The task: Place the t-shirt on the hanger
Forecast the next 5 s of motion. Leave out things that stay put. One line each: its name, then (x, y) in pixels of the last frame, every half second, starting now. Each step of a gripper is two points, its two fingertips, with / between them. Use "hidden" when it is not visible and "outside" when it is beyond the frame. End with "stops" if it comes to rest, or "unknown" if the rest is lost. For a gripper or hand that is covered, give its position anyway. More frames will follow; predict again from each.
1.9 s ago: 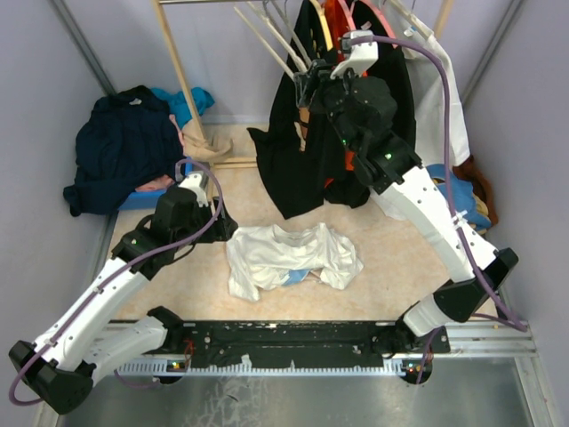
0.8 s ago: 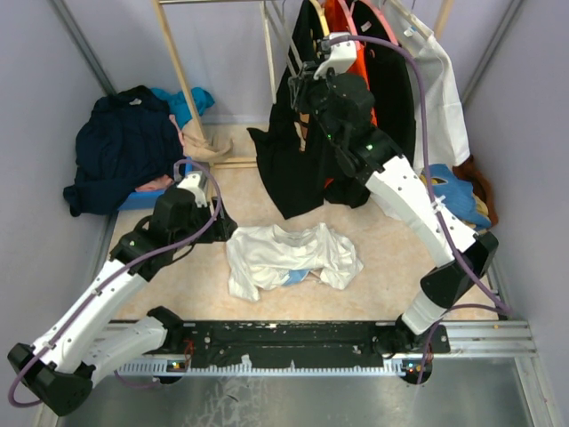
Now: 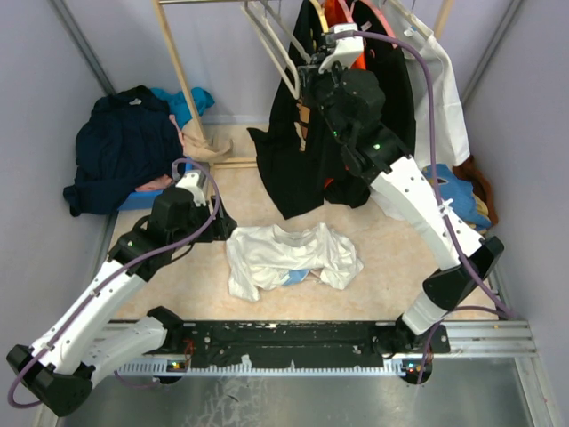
grey hanger: (287, 28) (297, 29) (324, 62) (349, 125) (364, 181) (371, 206) (371, 215) (364, 226) (337, 246) (327, 246) (321, 243)
robot's left gripper: (214, 224)/(235, 224) (215, 223)/(235, 223) (216, 224)/(237, 224) (225, 235)/(245, 235) (239, 244)/(260, 245) (253, 230)/(274, 231) (255, 228)/(272, 229) (263, 232)/(263, 232) stops
robot's right gripper: (300, 67)/(302, 67) (310, 63)/(312, 62) (348, 98)/(350, 98) (376, 163)/(378, 162) (394, 212)/(396, 212) (399, 233)/(400, 233) (402, 240)/(403, 239) (396, 248)/(398, 248) (373, 262)/(374, 261) (367, 258)/(368, 257) (362, 253)/(363, 252)

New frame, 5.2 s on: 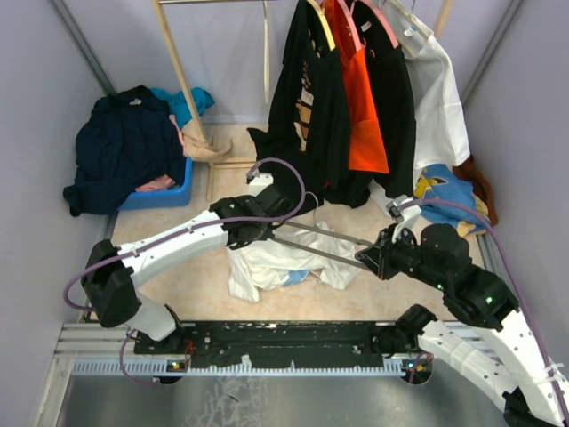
white t-shirt with blue print: (290, 257) (290, 257) (289, 257) (287, 257) (286, 255) (284, 250) (283, 246) (283, 243) (282, 243) (281, 242) (278, 240)
grey hanger: (318, 241) (315, 247) (312, 248) (307, 245) (303, 240) (300, 234) (298, 229) (295, 225) (291, 225) (293, 227) (295, 229)
robot's left gripper: (261, 230)/(261, 230) (259, 229)/(259, 229) (258, 229)/(258, 229) (258, 226)/(258, 226) (260, 221)/(260, 221) (264, 215)/(264, 215) (273, 208)/(273, 208) (293, 199)/(293, 199) (295, 207)/(295, 207) (302, 212)/(302, 212) (322, 218)/(327, 223)
robot's right gripper: (356, 253)/(357, 252) (353, 257)/(354, 257) (351, 261)/(352, 260) (342, 256)/(343, 256) (336, 252)/(337, 251) (324, 253)/(325, 252) (327, 251)/(328, 250) (338, 247)/(338, 246) (332, 249)/(332, 249) (336, 250)/(337, 249) (339, 249)/(340, 248)

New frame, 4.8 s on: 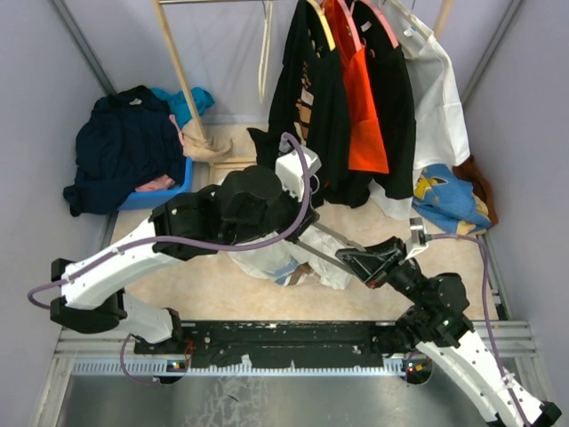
white t-shirt with blue print: (280, 241) (274, 238) (272, 234) (274, 232) (274, 232) (271, 232) (265, 230) (260, 226) (256, 222) stops
grey hanger: (295, 230) (295, 228) (296, 225) (300, 224) (301, 224) (301, 224) (303, 225) (301, 227) (297, 227) (294, 226) (292, 213)
robot's left gripper: (317, 215)/(318, 216) (293, 198)/(304, 206) (202, 209)/(219, 209) (192, 225)/(213, 225) (214, 216)/(224, 217) (215, 196)/(215, 196) (220, 164)/(220, 164) (224, 146)/(224, 146) (206, 140)/(206, 140) (197, 140)/(197, 140) (203, 146)/(204, 146)
robot's right gripper: (338, 250)/(338, 249) (342, 250)/(342, 249) (345, 248)/(345, 247) (353, 247)/(353, 246) (354, 248)/(354, 246) (354, 248)/(354, 247) (358, 248)/(358, 247) (357, 251)/(357, 249) (349, 252)/(350, 251) (349, 254)/(349, 252) (347, 239)/(347, 237)

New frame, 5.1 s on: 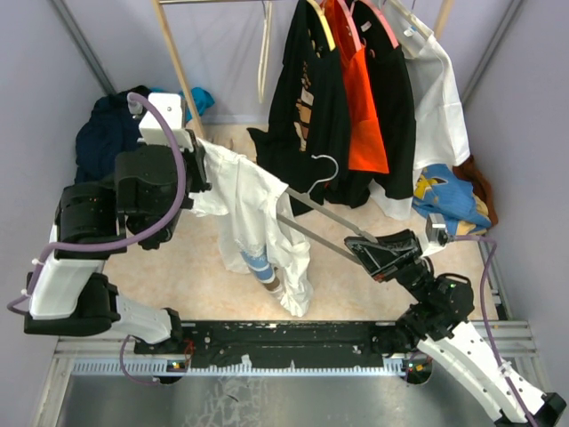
white t-shirt with blue print: (255, 221) (255, 222) (251, 222) (247, 216) (249, 212) (250, 209) (249, 206) (251, 206) (251, 208) (248, 216) (247, 225)
grey hanger: (292, 210) (292, 206) (271, 192) (263, 178) (267, 175) (270, 173) (270, 173) (269, 173) (269, 179) (268, 188) (265, 197)
robot's left gripper: (199, 147)/(202, 148) (174, 152)/(193, 152) (203, 157)/(222, 159) (236, 179)/(253, 181) (243, 176)/(262, 179) (251, 168)/(251, 168) (277, 163)/(277, 163) (301, 171)/(301, 171) (297, 183)/(312, 189) (286, 188)/(305, 200) (270, 178)/(290, 191)
robot's right gripper: (347, 237)/(347, 236) (348, 233)/(348, 232) (328, 219)/(328, 218) (322, 207)/(322, 206) (324, 207)/(324, 206) (328, 207)/(328, 207) (329, 207)/(330, 206) (326, 206)/(326, 205) (328, 208)/(328, 207) (332, 218)/(332, 217) (328, 222)/(328, 221)

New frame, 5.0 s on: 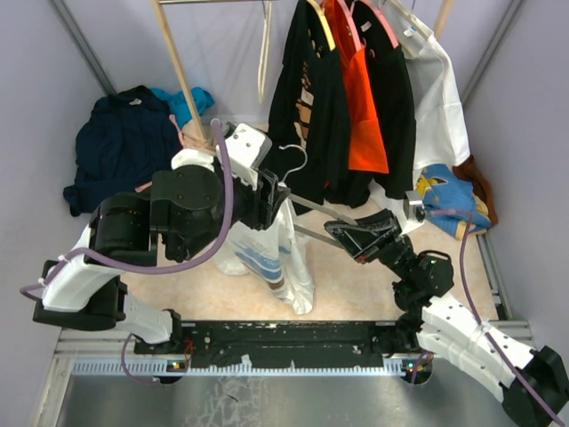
white t-shirt with blue print: (247, 226) (245, 230) (245, 233) (244, 237) (242, 240) (237, 245) stops
grey hanger: (265, 197) (260, 201) (258, 203) (253, 205) (248, 205) (235, 211) (235, 214) (236, 217) (238, 218) (238, 218) (237, 212)
robot's left gripper: (270, 178)/(289, 191) (262, 172)/(287, 186) (256, 172)/(279, 184) (273, 184)/(273, 184) (260, 181)/(260, 181) (241, 186)/(241, 186) (244, 189)/(244, 189) (245, 191)/(245, 191) (246, 192)/(246, 192) (244, 196)/(244, 196) (245, 187)/(245, 187)
robot's right gripper: (328, 222)/(328, 221) (319, 221)/(319, 220) (318, 222)/(318, 221) (316, 221)/(315, 221) (318, 219)/(318, 212) (322, 206)/(333, 202) (299, 228)/(313, 231) (283, 242)/(295, 243) (282, 243)/(285, 243) (295, 242)/(295, 242) (311, 249)/(312, 249)

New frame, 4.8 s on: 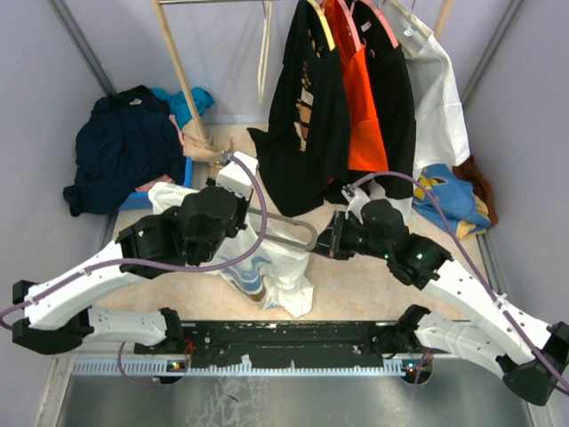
white t-shirt with blue print: (240, 245) (243, 243) (251, 237) (260, 232) (267, 227) (273, 222) (266, 224) (262, 221) (268, 220) (259, 226) (264, 235)
grey hanger: (237, 215) (238, 207) (241, 199) (244, 190) (252, 185) (260, 181) (253, 181) (247, 176) (250, 174) (239, 185) (243, 200)
robot's left gripper: (245, 190)/(245, 190) (243, 183)/(243, 183) (241, 181)/(241, 181) (250, 173)/(250, 173) (272, 155)/(272, 155) (275, 159)/(275, 159) (265, 161)/(265, 161) (256, 151)/(256, 151) (262, 148)/(262, 148) (252, 159)/(252, 159) (267, 183)/(267, 183)
robot's right gripper: (307, 247)/(307, 247) (316, 241)/(317, 241) (319, 230)/(320, 230) (324, 198)/(325, 198) (335, 166)/(336, 166) (318, 172)/(319, 172) (322, 166)/(322, 165) (317, 177)/(318, 177) (279, 186)/(280, 186) (286, 193)/(298, 186) (316, 201)/(328, 188)

